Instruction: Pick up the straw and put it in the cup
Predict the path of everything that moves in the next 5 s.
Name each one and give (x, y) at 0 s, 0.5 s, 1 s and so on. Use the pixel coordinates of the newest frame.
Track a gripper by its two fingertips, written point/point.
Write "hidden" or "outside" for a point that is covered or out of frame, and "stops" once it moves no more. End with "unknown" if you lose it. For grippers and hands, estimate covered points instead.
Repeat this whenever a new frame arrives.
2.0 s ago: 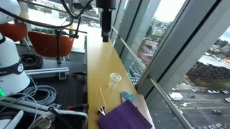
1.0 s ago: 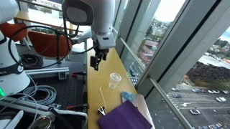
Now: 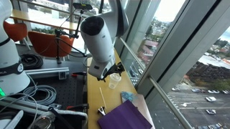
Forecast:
gripper: (105, 80)/(119, 75) (117, 91)/(131, 90) (102, 93)/(113, 95) (101, 93)/(112, 96) (92, 90)/(104, 93) (95, 93)/(107, 95) (103, 91)/(115, 92) (102, 95)/(113, 96) (100, 98)/(110, 99) (103, 96)/(108, 97) (105, 96)/(105, 96)

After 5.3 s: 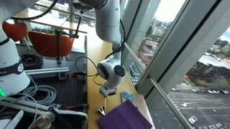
pale drinking straw: (105, 97) (103, 87) (100, 72) (103, 67) (105, 63) (110, 64) (112, 65) (112, 67) (112, 69) (112, 71) (114, 76)
gripper: (105, 96)/(105, 96) (103, 88)/(103, 88) (100, 72)/(100, 72) (100, 63)/(100, 63) (102, 61)/(102, 61) (110, 63)/(110, 63) (110, 65)/(111, 65) (111, 67)/(111, 67) (111, 69)/(111, 69) (111, 70)/(111, 70) (112, 72)/(112, 72)

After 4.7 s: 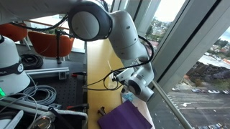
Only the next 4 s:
pale drinking straw: (112, 72) (114, 78) stops
gripper: (111, 71)/(111, 71) (113, 73)/(115, 72) (114, 73)/(121, 70) (120, 65)/(129, 61) (124, 53)/(132, 49) (117, 64)/(125, 60) (111, 79)/(120, 74) (108, 78)/(118, 74) (108, 78)/(118, 74)

